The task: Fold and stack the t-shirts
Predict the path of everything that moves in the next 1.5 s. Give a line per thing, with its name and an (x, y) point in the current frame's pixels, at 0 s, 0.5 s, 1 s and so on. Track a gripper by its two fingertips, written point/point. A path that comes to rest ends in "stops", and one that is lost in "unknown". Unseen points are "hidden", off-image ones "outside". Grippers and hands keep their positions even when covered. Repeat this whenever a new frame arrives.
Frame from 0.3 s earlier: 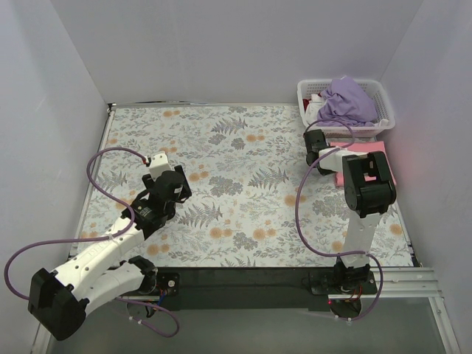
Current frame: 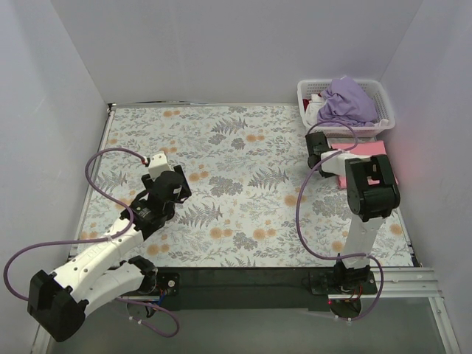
robot's left gripper: (172, 188)/(182, 176) (169, 188)/(181, 172) (145, 182)/(154, 162) (145, 192)/(153, 174)
robot's right gripper: (337, 172)/(342, 170) (329, 154)/(349, 154) (366, 167)/(402, 174) (351, 184)/(383, 189)

